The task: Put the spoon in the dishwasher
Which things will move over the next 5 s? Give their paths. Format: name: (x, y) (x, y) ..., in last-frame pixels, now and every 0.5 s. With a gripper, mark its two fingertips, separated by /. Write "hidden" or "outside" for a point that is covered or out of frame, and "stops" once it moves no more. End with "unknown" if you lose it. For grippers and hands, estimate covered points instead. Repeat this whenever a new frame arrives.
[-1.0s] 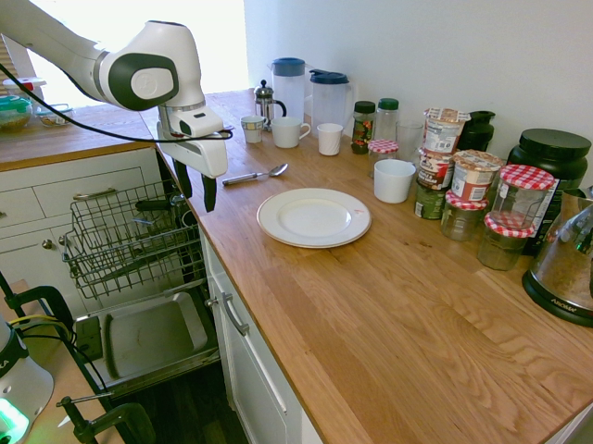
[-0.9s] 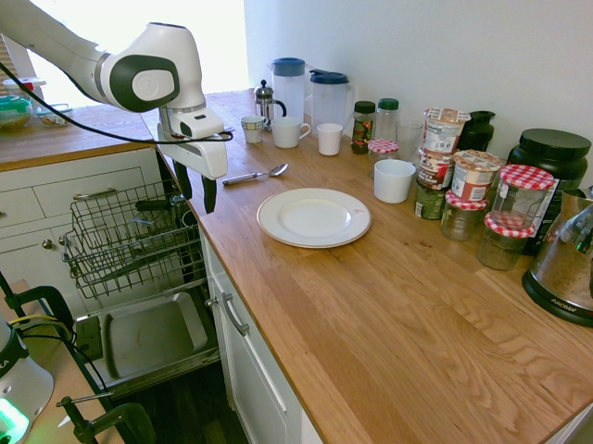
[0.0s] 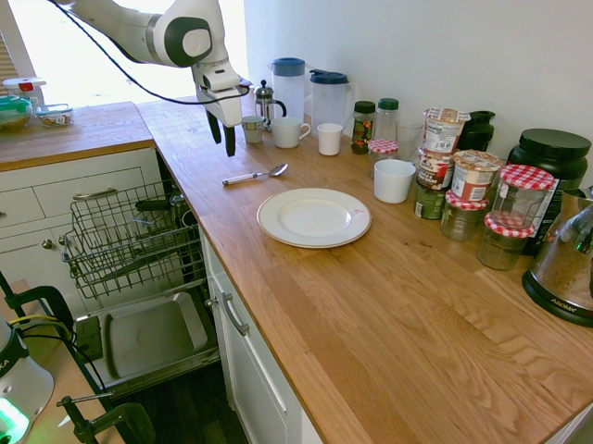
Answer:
metal spoon: (257, 175) (257, 175) (257, 175) (257, 175) (257, 175) (257, 175) (256, 174) (243, 165) (206, 154) (174, 166) (135, 184)
gripper: (231, 155)/(219, 143) (253, 166)/(244, 155) (260, 177)/(253, 166) (260, 182)/(253, 170) (261, 183)/(254, 171) (260, 181)/(255, 173) (261, 178)/(258, 174) (255, 169)/(255, 168) (208, 154)/(207, 153) (177, 164)/(177, 163) (142, 189)/(142, 188)

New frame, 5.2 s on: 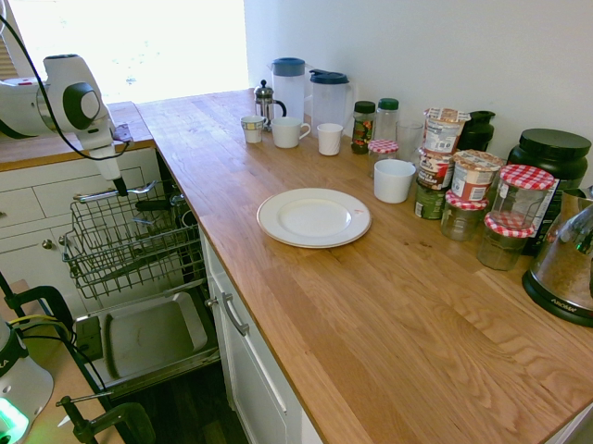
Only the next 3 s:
metal spoon: (119, 192) (120, 220) (133, 237) (136, 244) (138, 249) (137, 255) (136, 262)
gripper: (123, 193)/(123, 192) (121, 216)/(120, 216) (138, 237)/(138, 236) (144, 248)/(144, 247) (141, 249)/(141, 249) (140, 251)/(140, 246) (132, 232)/(130, 223)

